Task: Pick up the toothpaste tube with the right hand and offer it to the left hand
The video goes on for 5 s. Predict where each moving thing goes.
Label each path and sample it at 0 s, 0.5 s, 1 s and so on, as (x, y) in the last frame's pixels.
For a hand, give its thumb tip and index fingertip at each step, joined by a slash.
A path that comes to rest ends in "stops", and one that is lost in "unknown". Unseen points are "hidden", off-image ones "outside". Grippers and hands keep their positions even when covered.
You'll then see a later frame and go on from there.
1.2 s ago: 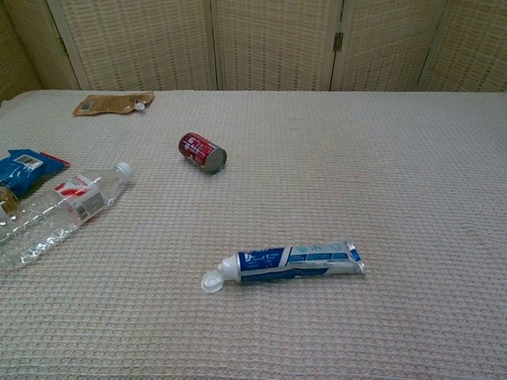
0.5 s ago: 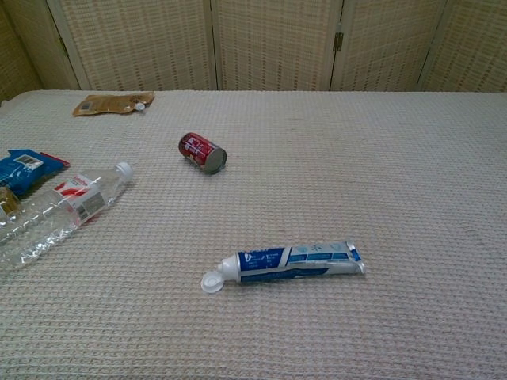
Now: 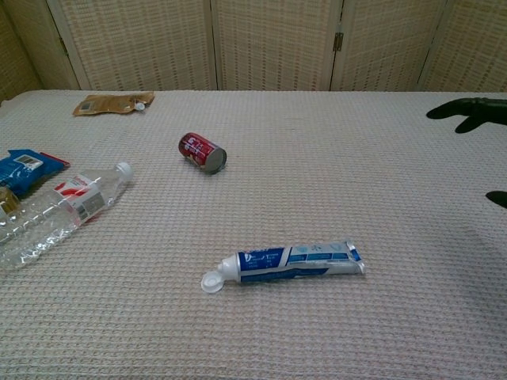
blue and white toothpaste tube: (287, 264) (287, 264) (287, 264) (287, 264) (284, 263) (275, 237) (264, 177) (248, 172) (233, 190) (231, 202) (234, 203)
left robot hand: outside outside outside outside outside outside (50, 157)/(86, 41) (120, 166)/(161, 47) (149, 164)/(186, 46) (154, 160)/(190, 39) (151, 146)/(182, 25)
right robot hand: (486, 195)/(426, 116) (326, 255)/(271, 198) (298, 271)/(256, 232) (297, 273)/(268, 249) (288, 270)/(266, 247) (276, 244)/(259, 218) (269, 185)/(257, 149) (255, 182)/(244, 142) (241, 200)/(230, 159) (238, 212)/(225, 172) (241, 215)/(227, 174)

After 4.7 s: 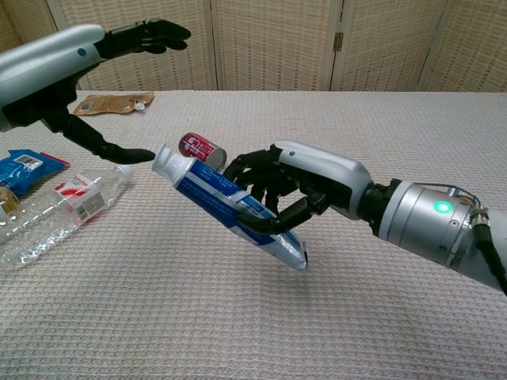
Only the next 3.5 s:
blue and white toothpaste tube: (231, 207) (236, 199) (200, 191) (181, 185) (170, 184) (187, 194) (259, 208) (292, 224)
left robot hand: (155, 156)/(191, 34) (149, 140)/(176, 20) (124, 0)/(199, 23) (154, 19)/(214, 44) (175, 38)/(224, 61) (157, 32)/(207, 52) (98, 55)/(126, 34) (50, 108)/(57, 48)
right robot hand: (237, 218)/(223, 178) (243, 212)/(229, 172) (206, 204)/(194, 162) (186, 198)/(177, 156) (172, 197)/(166, 154) (187, 205)/(179, 162) (257, 215)/(242, 183) (303, 216)/(272, 173)

